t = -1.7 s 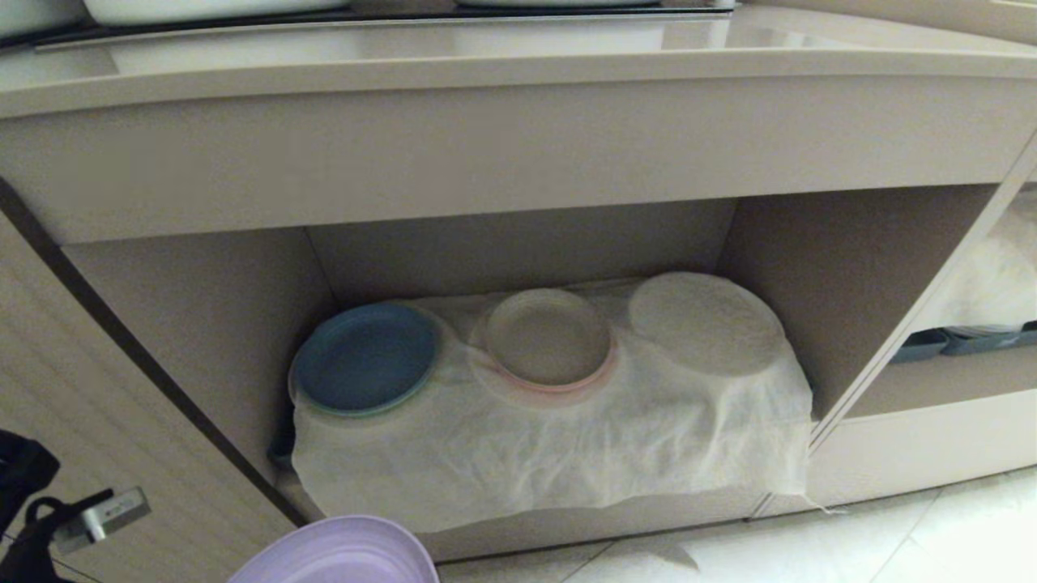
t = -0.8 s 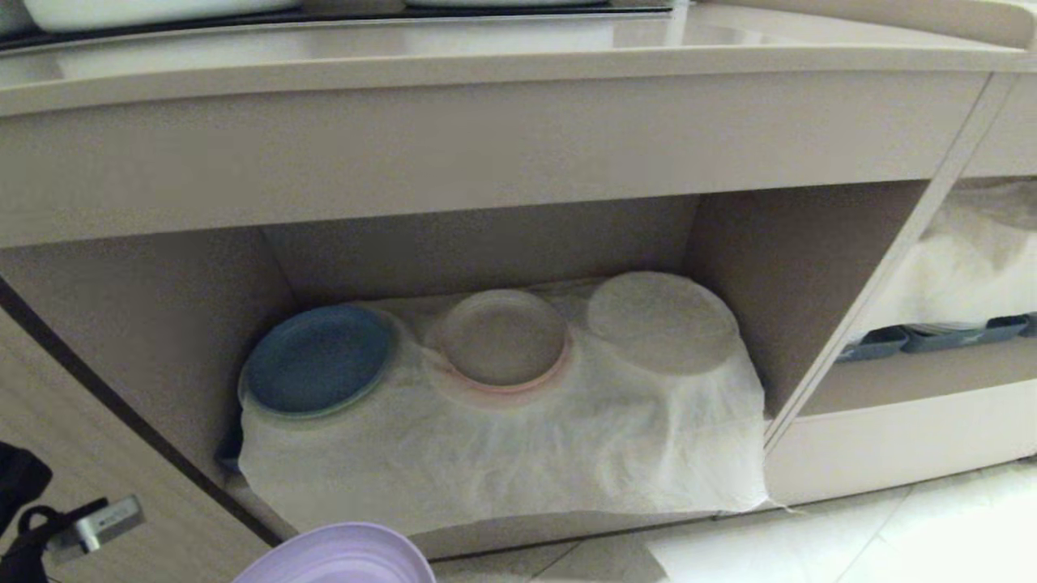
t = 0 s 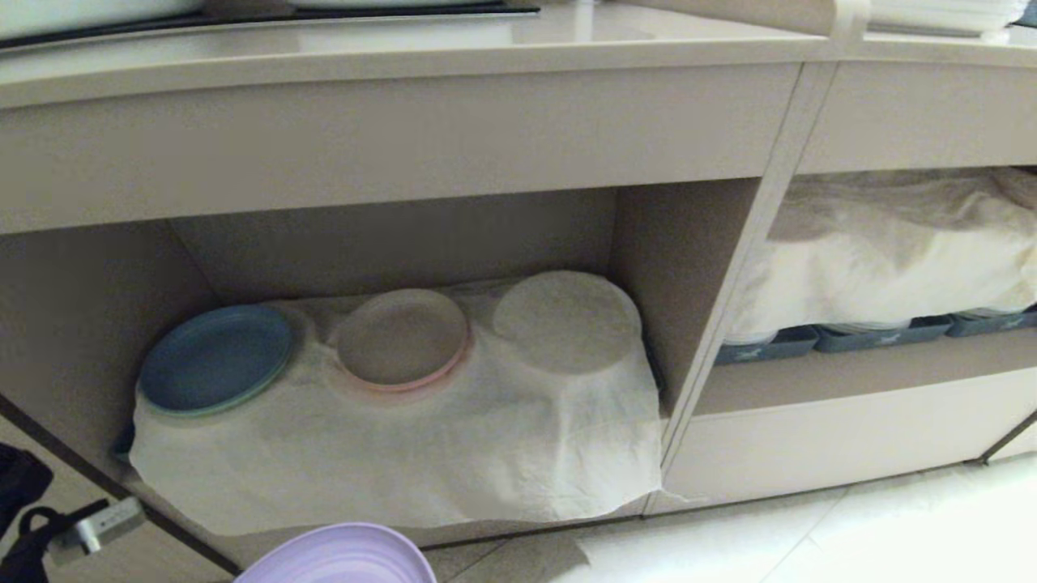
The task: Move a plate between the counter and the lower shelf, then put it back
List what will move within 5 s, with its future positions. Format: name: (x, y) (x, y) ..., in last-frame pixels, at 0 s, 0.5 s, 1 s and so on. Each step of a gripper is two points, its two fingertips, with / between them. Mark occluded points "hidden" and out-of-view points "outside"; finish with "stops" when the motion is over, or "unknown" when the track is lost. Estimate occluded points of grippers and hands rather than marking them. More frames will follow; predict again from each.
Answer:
purple plate: (330, 581) (330, 581) (330, 581) (335, 568) (342, 546) (350, 525) (375, 500) (375, 489) (387, 463) (396, 439) (401, 417)
robot's left gripper: outside outside outside outside outside (258, 552)/(261, 550) (299, 526)/(302, 524) (290, 522)/(294, 520) (310, 495)/(313, 492) (326, 484)/(330, 481) (330, 469)/(333, 466)

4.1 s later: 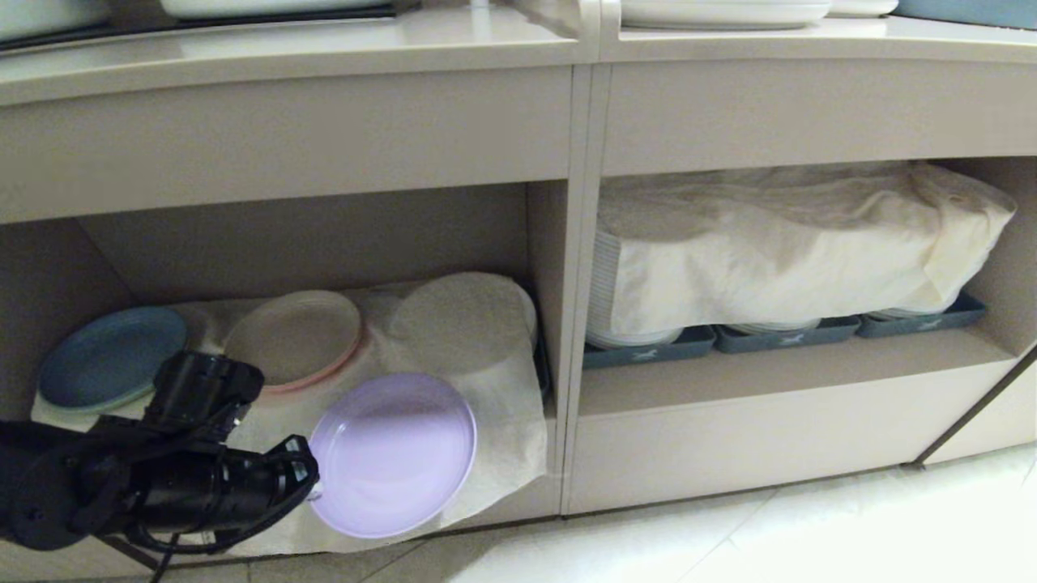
purple plate: (392, 455) (397, 433) (402, 411) (408, 386) (419, 365) (427, 347) (433, 345) (440, 339) (442, 334) stops
robot's left gripper: (315, 495)/(318, 492) (328, 478)/(331, 475) (333, 466)/(336, 463) (351, 439)/(353, 435) (369, 415)/(371, 412) (382, 399)/(384, 396) (385, 396)/(387, 393) (393, 384)/(395, 382) (395, 381)/(397, 378) (396, 377)/(398, 374) (401, 374)/(403, 371)

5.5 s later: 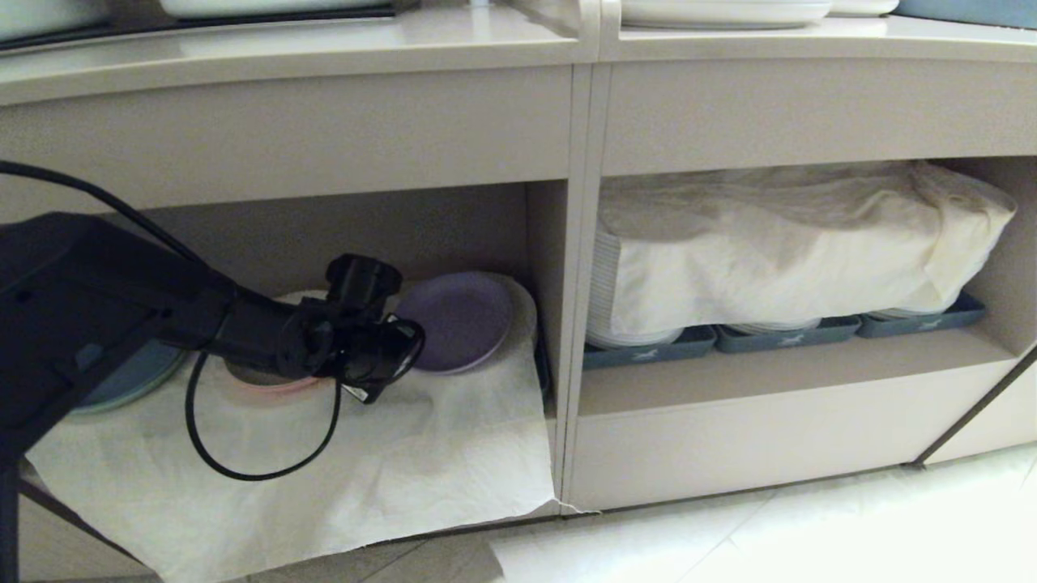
robot's left gripper: (405, 364)/(407, 361) (408, 353)/(410, 351) (413, 359)/(415, 357) (414, 362)/(416, 360) (407, 376)/(429, 346) (397, 385)/(431, 339) (379, 405)/(420, 350) (350, 432)/(398, 371) (338, 436)/(373, 389) (324, 455)/(326, 453) (292, 490)/(294, 488)

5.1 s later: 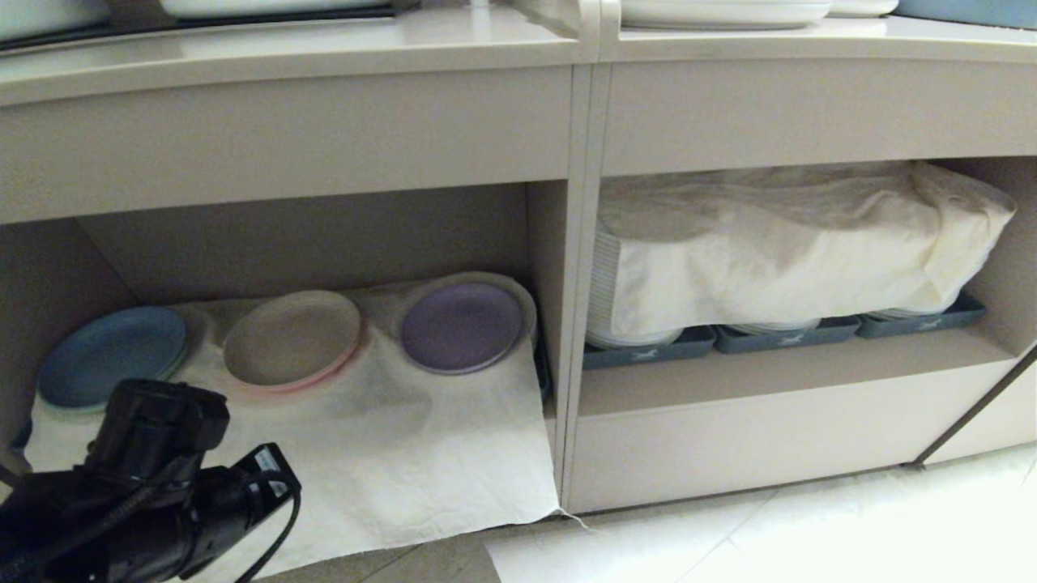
robot's left gripper: (290, 489)/(292, 487) (291, 487)/(294, 485) (326, 475)/(328, 474) (282, 510)/(285, 508) (194, 531)/(197, 531) (129, 581)/(133, 581) outside outside outside outside outside

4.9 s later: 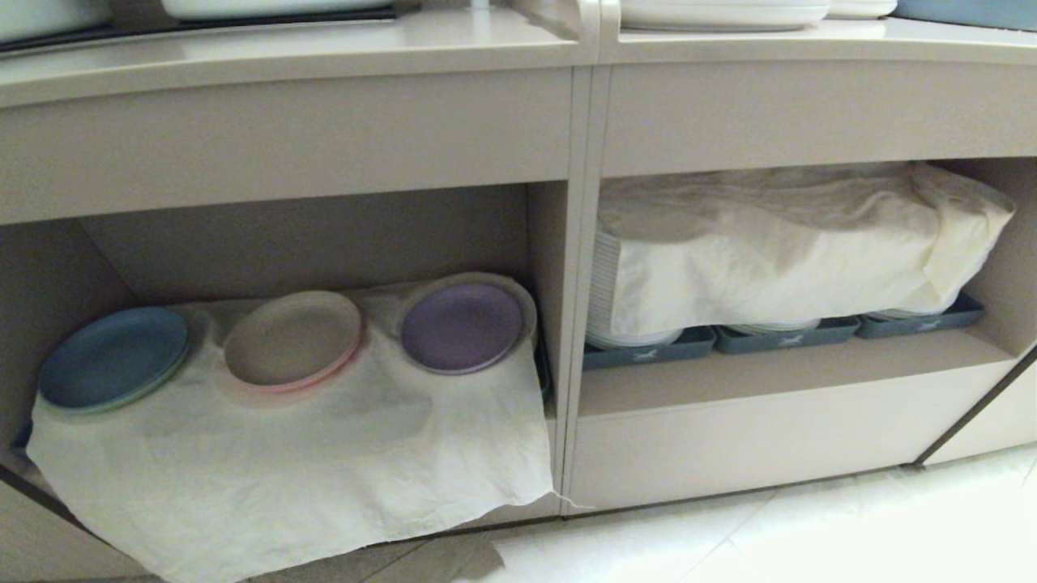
robot's left gripper: outside outside outside outside outside outside outside outside outside (228, 508)/(230, 508) (309, 428)/(311, 428)

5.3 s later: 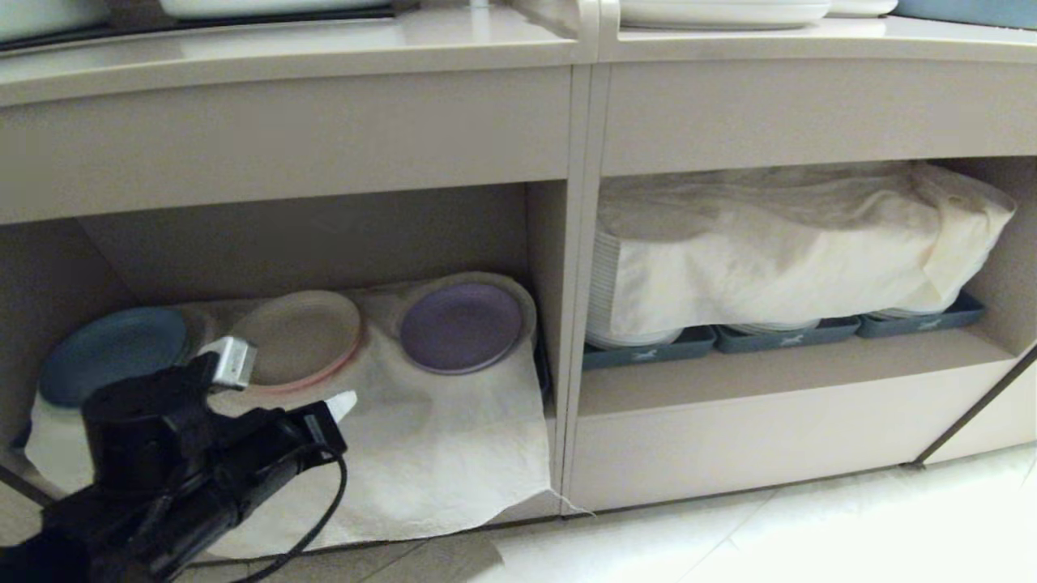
robot's left gripper: (349, 400)/(351, 399) (374, 421)/(376, 420) (385, 403)/(387, 402) (390, 382)/(392, 381) (399, 379)/(400, 378) (388, 381)/(424, 359) (389, 378)/(439, 348) (392, 374)/(445, 342) (393, 372)/(447, 337) stops

